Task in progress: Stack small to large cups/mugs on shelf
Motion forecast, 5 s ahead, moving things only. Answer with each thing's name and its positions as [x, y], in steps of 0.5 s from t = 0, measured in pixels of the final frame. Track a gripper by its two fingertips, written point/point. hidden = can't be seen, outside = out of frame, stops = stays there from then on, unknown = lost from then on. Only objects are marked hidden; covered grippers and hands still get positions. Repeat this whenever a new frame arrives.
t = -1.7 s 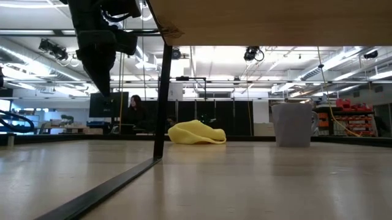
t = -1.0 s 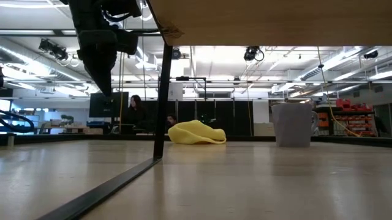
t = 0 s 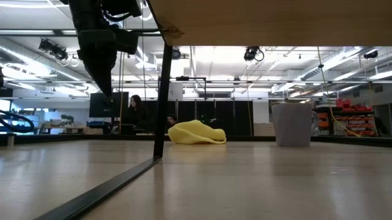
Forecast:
robot's left gripper: [108, 96]/[108, 95] [112, 95]/[112, 95] [115, 94]/[115, 94] [123, 91]/[123, 91] [129, 89]/[128, 89] [130, 89]/[129, 89] [130, 89]/[129, 89] stops

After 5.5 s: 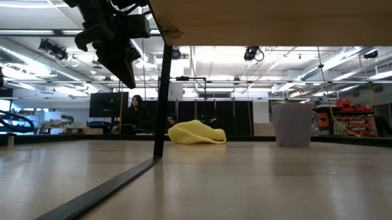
robot's left gripper: [133, 87]/[132, 87] [133, 87]/[132, 87] [135, 87]/[134, 86] [127, 81]/[126, 81] [126, 80]/[125, 79] [126, 80]/[125, 79] [134, 66]/[134, 65] outside outside outside outside

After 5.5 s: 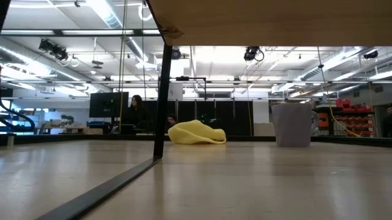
robot's left gripper: outside outside outside outside outside [178, 18]/[177, 16] [155, 63]/[155, 63] [151, 98]/[151, 98] [164, 106]/[164, 105] [162, 111]/[162, 110] [162, 111]/[162, 110]
robot's right gripper: outside outside outside outside outside outside outside [296, 34]/[297, 35] [291, 70]/[291, 70] [287, 86]/[291, 87] [289, 95]/[294, 95]

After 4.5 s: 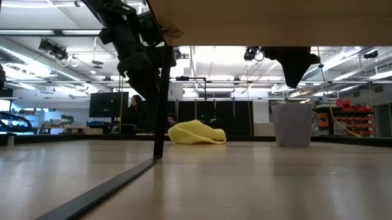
light grey mug: [293, 125] [293, 125] [293, 125] [291, 125] [289, 124] [287, 124] [283, 124] [275, 123] [269, 122] [266, 122] [263, 122]
robot's left gripper: [162, 111]/[162, 110] [162, 111]/[162, 110] [159, 116]/[159, 116] [160, 116]/[160, 116] [160, 116]/[160, 116] [160, 115]/[160, 115] [160, 116]/[160, 115] [160, 116]/[160, 115] [160, 116]/[160, 115] [180, 89]/[179, 89] [180, 89]/[179, 89]
robot's right gripper: [287, 86]/[291, 87] [289, 95]/[294, 95] [295, 107]/[300, 107] [292, 107]/[297, 107] [293, 106]/[293, 106] [289, 106]/[294, 107] [289, 113]/[295, 113] [282, 109]/[287, 111] [271, 99]/[276, 102] [271, 100]/[275, 103] [308, 86]/[309, 86]

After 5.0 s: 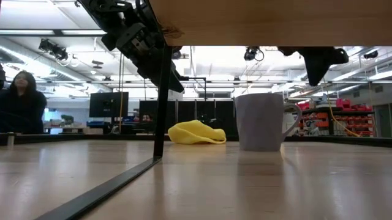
light grey mug: [263, 122] [256, 122] [241, 122] [241, 122] [235, 122] stops
robot's left gripper: [180, 89]/[179, 89] [176, 92]/[176, 92] [177, 91]/[177, 91] [177, 92]/[177, 91] [178, 91]/[177, 91] [178, 91]/[177, 91] [205, 47]/[205, 45] [212, 70]/[211, 63] [216, 96]/[217, 88] [216, 99]/[218, 94] [220, 110]/[223, 105]
robot's right gripper: [308, 86]/[309, 86] [294, 109]/[294, 109] [261, 104]/[261, 104] [273, 96]/[273, 96] [259, 104]/[259, 104] [257, 102]/[257, 102] [276, 84]/[277, 85] [286, 74]/[288, 76] stops

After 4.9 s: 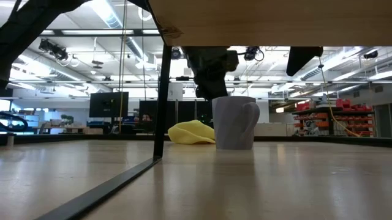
light grey mug: [235, 122] [228, 122] [220, 121] [211, 102] [209, 57] hidden hidden hidden hidden hidden hidden
robot's left gripper: [221, 109]/[223, 104] [218, 116]/[221, 114] [218, 116]/[219, 115] [211, 103]/[211, 102] [203, 64]/[203, 63] [205, 7]/[205, 6] outside outside outside outside outside
robot's right gripper: [285, 74]/[287, 76] [285, 74]/[286, 76] [285, 74]/[286, 76] [282, 74]/[283, 75] [278, 72]/[278, 73] [274, 33]/[275, 36] [296, 33]/[296, 38] [303, 30]/[303, 34] [302, 32]/[302, 37] [301, 35]/[300, 39] [300, 36]/[300, 40]

